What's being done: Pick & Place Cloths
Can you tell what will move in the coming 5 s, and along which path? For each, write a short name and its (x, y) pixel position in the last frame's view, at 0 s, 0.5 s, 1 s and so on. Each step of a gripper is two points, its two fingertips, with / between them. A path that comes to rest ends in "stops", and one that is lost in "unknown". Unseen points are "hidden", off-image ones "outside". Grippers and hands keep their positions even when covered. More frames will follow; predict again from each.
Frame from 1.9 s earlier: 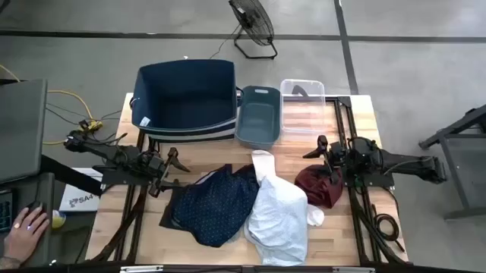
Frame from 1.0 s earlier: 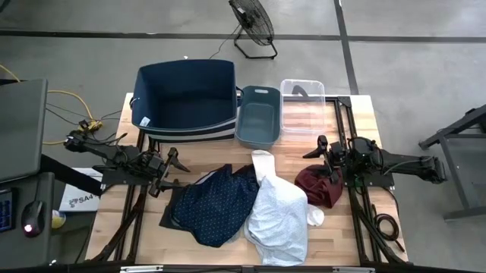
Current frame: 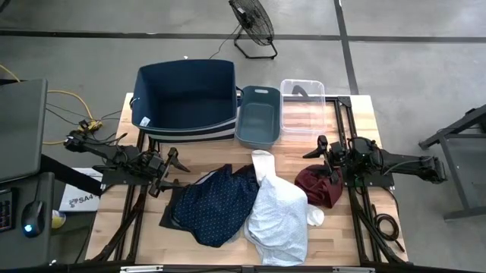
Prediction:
robot's left gripper: (190, 175)/(183, 189) (189, 175)/(181, 190) (193, 159)/(190, 175) (209, 159)/(211, 174) (214, 184)/(213, 198) (211, 193)/(211, 207) (209, 187)/(214, 206) (219, 188)/(224, 207) (219, 189)/(226, 207) (219, 191)/(226, 207) (221, 197)/(223, 203)

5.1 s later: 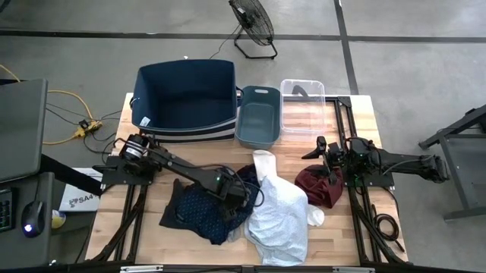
navy patterned shirt: (214, 204) (214, 198) (214, 191) (198, 179) (155, 170) (129, 142) (142, 82) (142, 66) (150, 64) (161, 62) (184, 71)
robot's left gripper: (221, 198)/(223, 202) (222, 198)/(222, 200) (215, 189)/(215, 190) (188, 170)/(187, 172) (129, 161)/(127, 163) (114, 146)/(112, 148) (137, 77)/(136, 78) (131, 59)/(130, 59) (147, 58)/(148, 59) (161, 55)/(162, 56) (185, 62)/(186, 63)

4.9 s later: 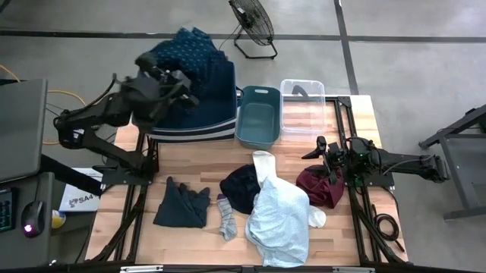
navy patterned shirt: (185, 67) (182, 89) (190, 100) (193, 106) (193, 108) stops
robot's left gripper: (182, 59)/(183, 60) (182, 78)/(182, 80) (189, 100)/(189, 101) (188, 97)/(192, 107) (187, 98)/(190, 105) (183, 119)/(183, 120) (181, 149)/(181, 149) (175, 180)/(175, 180) (172, 198)/(167, 207) (185, 195)/(178, 210) (188, 199)/(183, 211)

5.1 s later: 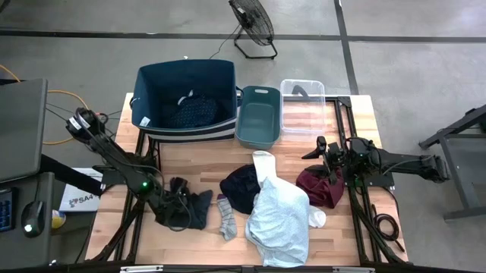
dark grey cloth: (185, 209) (188, 207) (199, 201) (218, 175) (238, 159) (244, 151) (246, 148) (245, 138) (242, 124) (241, 126) (241, 128)
robot's left gripper: (188, 200)/(184, 211) (187, 206)/(187, 207) (195, 201)/(195, 202) (215, 173)/(215, 174) (233, 157)/(233, 158) (239, 149)/(239, 150) (242, 147)/(242, 148) (240, 136)/(240, 137) (237, 125)/(237, 126) stops
robot's right gripper: (304, 169)/(301, 159) (304, 169)/(301, 159) (304, 169)/(301, 159) (303, 165)/(301, 155) (301, 155)/(302, 146) (310, 158)/(305, 151) (322, 148)/(314, 143) (294, 145)/(291, 135) (264, 141)/(266, 129) (257, 140)/(260, 125) (254, 137)/(258, 117)

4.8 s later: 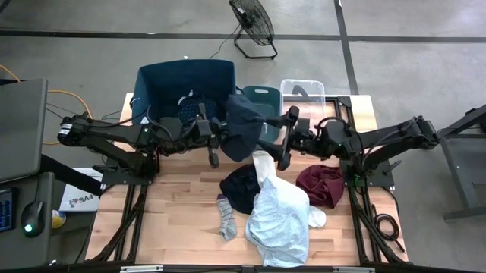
dark grey cloth: (241, 127) (240, 128) (237, 132) (237, 134) (259, 121) (281, 110) (298, 100) (297, 110) (299, 114) stops
robot's left gripper: (237, 129)/(237, 131) (237, 128)/(237, 129) (237, 129)/(238, 130) (234, 122)/(237, 132) (202, 102)/(206, 119) (194, 101)/(198, 117) (195, 104)/(199, 120) stops
robot's right gripper: (256, 139)/(260, 119) (240, 142)/(243, 122) (235, 145)/(236, 133) (236, 142)/(236, 142) (266, 113)/(266, 113) (296, 97)/(296, 97) (296, 101)/(296, 101) (303, 111)/(303, 111) (302, 115)/(302, 115) (302, 116)/(302, 116) (298, 111)/(298, 111)

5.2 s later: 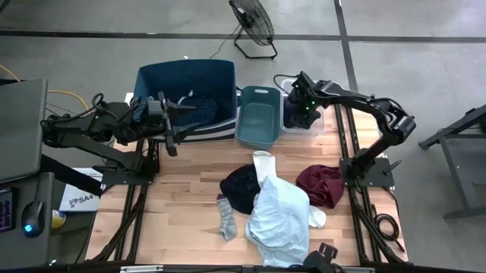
robot's left gripper: (196, 109)/(200, 124) (196, 109)/(200, 124) (196, 110)/(200, 124) (196, 110)/(200, 124) (196, 110)/(200, 125) (196, 112)/(200, 126) (195, 116)/(199, 130) (198, 130)/(199, 144) (189, 145)/(188, 158) (186, 156)/(184, 169) (186, 157)/(184, 170)
robot's right gripper: (296, 112)/(297, 112) (297, 114)/(298, 112) (294, 118)/(301, 110) (298, 112)/(307, 106) (300, 119)/(309, 117) (317, 149)/(328, 148) (318, 160)/(330, 158) (314, 174)/(327, 174) (307, 185)/(320, 186) (313, 184)/(326, 187) (314, 188)/(327, 192)

